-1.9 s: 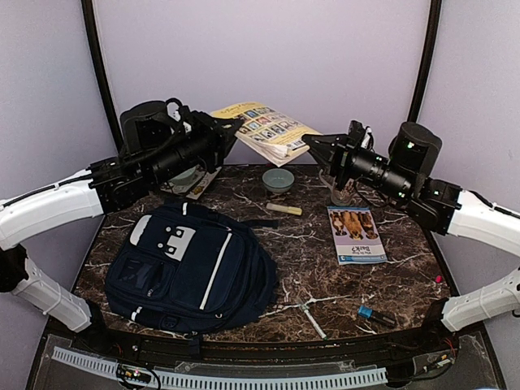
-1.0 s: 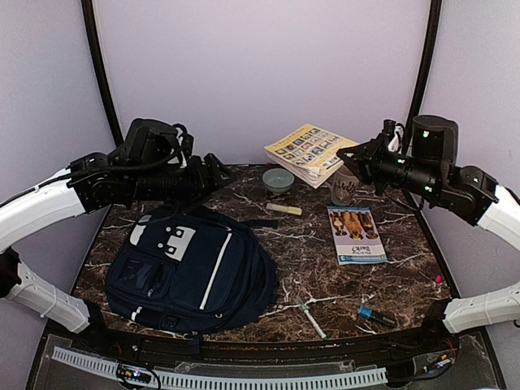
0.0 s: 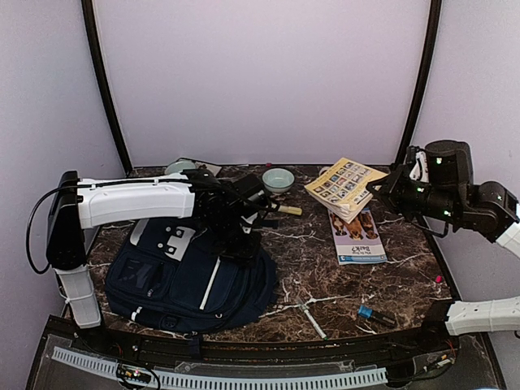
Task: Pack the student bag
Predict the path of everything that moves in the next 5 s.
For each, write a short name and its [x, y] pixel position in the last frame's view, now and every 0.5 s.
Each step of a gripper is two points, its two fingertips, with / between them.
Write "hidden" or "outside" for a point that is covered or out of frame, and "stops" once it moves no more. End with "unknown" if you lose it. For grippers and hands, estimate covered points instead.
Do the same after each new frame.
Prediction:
yellow paperback book: [346, 187] [350, 191] [355, 197] [354, 202] [343, 210] [334, 212] [307, 224] [277, 242] [239, 236] [213, 239] [210, 252]
navy blue backpack: [191, 268] [191, 268] [191, 268] [191, 268] [192, 267] [193, 262] [193, 259] [193, 258] [195, 256] [195, 256] [181, 260]
robot's left gripper: [244, 266]/[255, 268] [246, 272]/[255, 273] [254, 276]/[258, 276] [255, 266]/[256, 266] [250, 258]/[251, 258] [239, 235]/[239, 235] [226, 218]/[226, 218] [229, 212]/[229, 212] [229, 205]/[230, 205] [217, 204]/[217, 204] [186, 221]/[186, 221]
robot's right gripper: [369, 185]/[370, 186] [369, 189]/[370, 190] [379, 197]/[379, 198] [379, 201]/[379, 202] [365, 207]/[366, 208] [356, 207]/[357, 208] [334, 219]/[335, 219] [307, 233]/[307, 233] [266, 224]/[267, 224] [237, 227]/[238, 228] [234, 245]/[235, 246]

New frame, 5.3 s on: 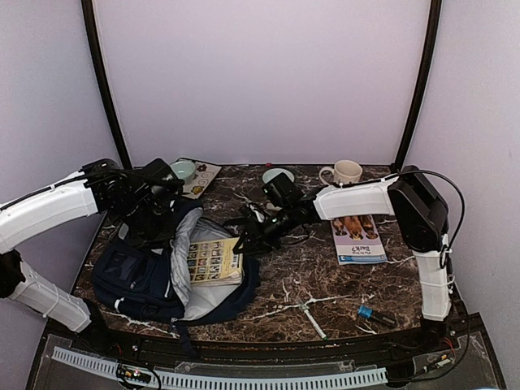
yellow paperback book: [208, 262] [193, 264] [197, 255] [229, 261] [230, 261] [229, 263] [230, 263] [231, 263] [230, 264] [218, 266] [218, 268]
navy blue backpack: [172, 262] [161, 264] [166, 256] [195, 262] stops
robot's left gripper: [166, 247]/[166, 246] [176, 246]/[176, 246] [212, 233]/[213, 233] [242, 231]/[243, 231] [244, 232]/[245, 232] [245, 232]/[246, 232] [247, 234]/[247, 234] [248, 232]/[248, 232] [248, 233]/[248, 233] [248, 233]/[249, 233] [242, 229]/[242, 229]
robot's right gripper: [235, 252]/[240, 254] [235, 250]/[246, 253] [246, 241]/[257, 243] [251, 243]/[262, 245] [257, 243]/[269, 244] [234, 251]/[245, 251] [246, 244]/[259, 243] [250, 247]/[265, 245] [249, 253]/[267, 250] [233, 257]/[250, 255] [243, 259]/[262, 257]

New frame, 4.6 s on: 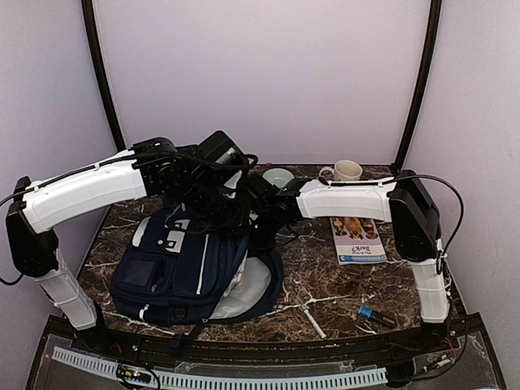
yellow paperback book: [214, 266] [220, 268] [224, 270] [224, 270] [224, 270] [224, 270] [224, 270] [224, 270] [224, 269] [224, 267] [225, 263]
dog book titled Why Do Dogs Bark?: [356, 235] [356, 235] [356, 235] [356, 235] [355, 234] [354, 234] [350, 232] [347, 231] [344, 221] [333, 216] [300, 234]
robot's left gripper: [248, 233]/[248, 233] [237, 227]/[238, 227] [237, 231]/[238, 231] [234, 231]/[235, 231] [231, 229]/[231, 229] [231, 230]/[231, 230] [236, 231]/[237, 231] [241, 231]/[241, 231] [239, 228]/[239, 228] [235, 222]/[235, 222] [228, 213]/[228, 213]
robot's right gripper: [229, 257]/[246, 256] [250, 250]/[272, 247] [331, 230]/[363, 231] [376, 238]/[402, 250] [377, 246]/[394, 262] [374, 248]/[382, 261] [371, 248]/[375, 256] [370, 253]/[370, 253] [371, 230]/[371, 231] [365, 217]/[365, 218] [340, 224]/[341, 224]

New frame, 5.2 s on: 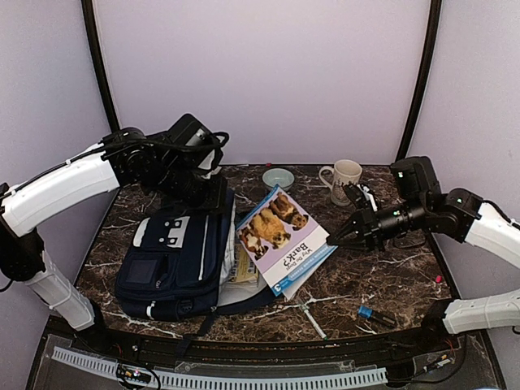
navy blue backpack: [198, 258] [198, 258] [198, 258] [198, 259] [200, 260] [201, 260] [205, 258] [209, 260] stops
dog book titled Why Do Dogs Bark?: [284, 242] [261, 275] [247, 276] [260, 272] [248, 267] [234, 264] [241, 260] stops
robot's left gripper: [225, 209]/[226, 209] [228, 213]/[229, 213] [230, 215]/[231, 215] [231, 216]/[231, 216] [236, 216]/[237, 216] [243, 216]/[244, 216] [244, 211]/[245, 211] [257, 208]/[257, 208] [261, 213]/[262, 213] stops
robot's right gripper: [328, 242]/[329, 243] [300, 271]/[301, 271] [280, 266]/[281, 266] [300, 262]/[300, 262] [279, 252]/[280, 251] [264, 249]/[265, 249] [249, 229]/[263, 219] [294, 224]/[324, 211] [286, 231]/[309, 229] [270, 239]/[288, 238] [258, 241]/[275, 237]

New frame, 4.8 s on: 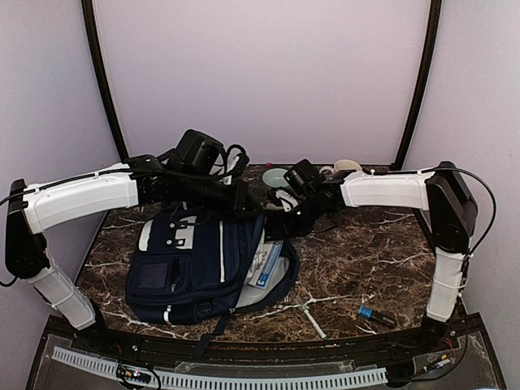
dog book titled Why Do Dogs Bark?: [245, 258] [242, 262] [235, 266] [232, 268] hidden hidden hidden hidden hidden hidden hidden
robot's left gripper: [261, 214]/[262, 214] [262, 214]/[262, 214] [263, 213]/[264, 213] [269, 217]/[269, 217] [280, 224]/[284, 223] [243, 208]/[264, 212] [218, 273]/[232, 289] [219, 291]/[229, 306] [224, 310]/[232, 327] [226, 307]/[233, 325] [224, 307]/[226, 313]
robot's right gripper: [264, 239]/[281, 237] [255, 255]/[272, 249] [246, 271]/[263, 265] [275, 262]/[296, 255] [308, 265]/[332, 259] [281, 286]/[302, 270] [277, 286]/[298, 267] [281, 285]/[302, 267] [284, 283]/[306, 266] [287, 285]/[310, 268] [289, 286]/[311, 269]

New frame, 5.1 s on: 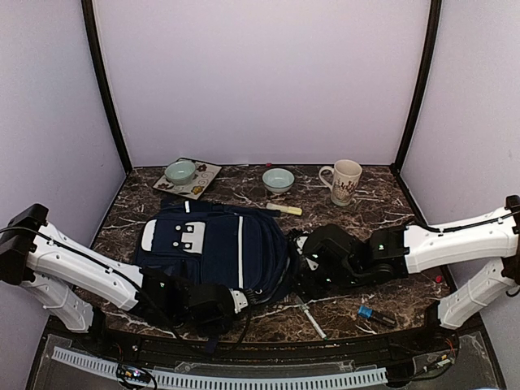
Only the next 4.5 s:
navy blue backpack: [212, 263] [215, 260] [219, 256] [224, 251] [227, 251] [229, 252] [231, 253] [231, 254] [231, 255] [226, 256]
robot's left gripper: [225, 309]/[226, 311] [225, 288]/[226, 289] [229, 273]/[229, 273] [258, 268]/[258, 268] [269, 266]/[270, 267] [274, 267]/[274, 267] [275, 266]/[275, 267] [275, 266]/[275, 266] [274, 266]/[274, 267] [255, 272]/[255, 273]
robot's right gripper: [289, 285]/[312, 269] [294, 282]/[317, 264] [278, 278]/[295, 257] [271, 273]/[289, 254] [280, 276]/[298, 258] [277, 269]/[291, 254] [279, 264]/[285, 258] [281, 263]/[282, 261] [287, 267]/[288, 266] [290, 268]/[292, 267]

